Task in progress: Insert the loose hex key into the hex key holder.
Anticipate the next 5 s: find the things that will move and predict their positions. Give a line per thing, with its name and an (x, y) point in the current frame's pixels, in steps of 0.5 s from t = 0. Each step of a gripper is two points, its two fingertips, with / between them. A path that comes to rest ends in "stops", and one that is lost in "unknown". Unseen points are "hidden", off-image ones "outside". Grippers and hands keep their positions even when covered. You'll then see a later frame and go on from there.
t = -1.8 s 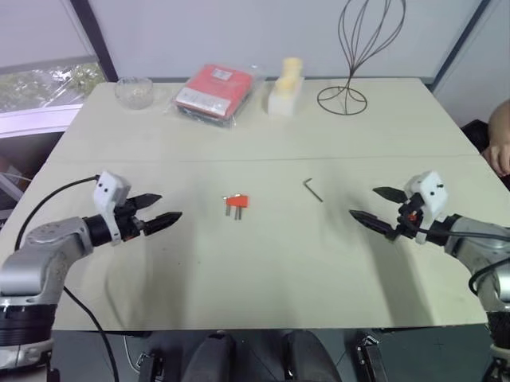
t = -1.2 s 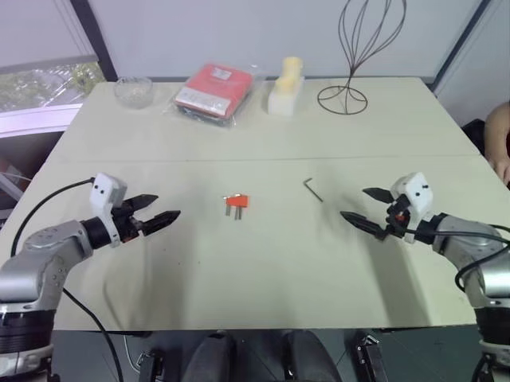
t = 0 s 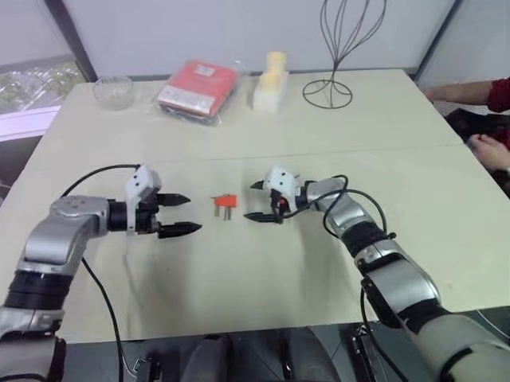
orange hex key holder: (226, 203) (228, 196) (230, 188) (230, 151) (230, 144) (232, 146) (233, 147) (233, 146) (233, 145) (226, 166) (232, 179)
left gripper: (191, 200)/(202, 226) (190, 202)/(203, 227) (189, 203)/(203, 227) (209, 161)/(220, 183) (231, 140)/(242, 158) (243, 141)/(250, 147) (242, 141)/(250, 150) (242, 144)/(249, 151) (243, 144)/(248, 148) (236, 166)/(240, 169) (242, 179)/(246, 182)
right gripper: (250, 187)/(243, 216) (245, 183)/(241, 205) (239, 179)/(238, 194) (237, 141)/(239, 156) (238, 134)/(241, 149) (238, 136)/(243, 151) (238, 137)/(243, 153) (240, 136)/(244, 152) (241, 132)/(245, 166) (300, 175)/(282, 181) (296, 176)/(283, 188)

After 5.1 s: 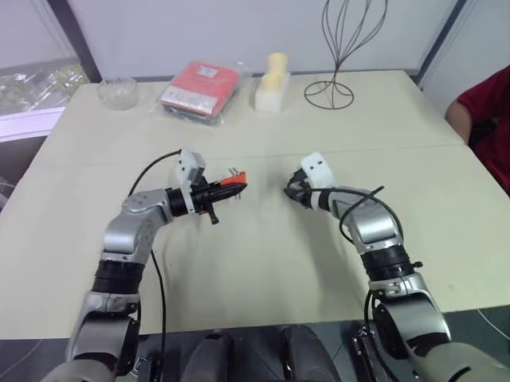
orange hex key holder: (233, 181) (224, 187) (241, 158) (253, 153) (256, 149) (254, 151) (252, 151) (251, 153) stops
metal L-shaped hex key: (300, 186) (296, 184) (273, 105) (267, 111) (263, 116) (262, 116) (263, 115) (265, 116) (266, 118) stops
left gripper: (243, 181)/(248, 185) (233, 188)/(237, 191) (251, 160)/(256, 164) (262, 154)/(268, 158) (266, 150)/(272, 154) (264, 152)/(269, 155) (262, 153)/(267, 157) (261, 154)/(266, 158) stops
right gripper: (296, 177)/(284, 189) (292, 177)/(290, 181) (273, 92)/(271, 95) (267, 97)/(264, 100) (264, 102)/(261, 104) (264, 102)/(261, 104) (265, 101)/(262, 103) (266, 102)/(263, 104) (267, 105)/(264, 108) (268, 109)/(265, 111) (267, 110)/(265, 113)

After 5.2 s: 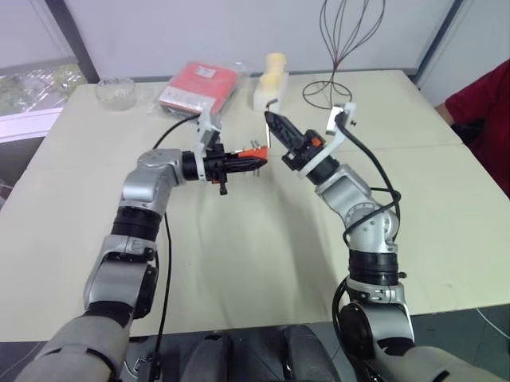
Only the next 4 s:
orange hex key holder: (253, 156) (253, 161) (256, 157) (257, 155) (255, 155) (252, 157) (251, 167) (249, 189) (249, 212)
metal L-shaped hex key: (269, 122) (266, 123) (266, 121) (268, 120) (267, 124) (266, 133) (263, 152) (258, 184) (258, 209)
left gripper: (262, 158)/(268, 162) (263, 162)/(268, 166) (265, 158)/(271, 162) (267, 155)/(272, 159) (265, 156)/(270, 160) (261, 159)/(266, 163) (260, 168)/(265, 172) (257, 188)/(261, 192) (254, 201)/(261, 206)
right gripper: (267, 111)/(265, 113) (264, 112)/(261, 114) (265, 111)/(261, 113) (267, 108)/(264, 110) (267, 111)/(264, 114) (267, 118)/(263, 121) (272, 160)/(262, 170) (281, 213)/(270, 234) (283, 229)/(269, 253)

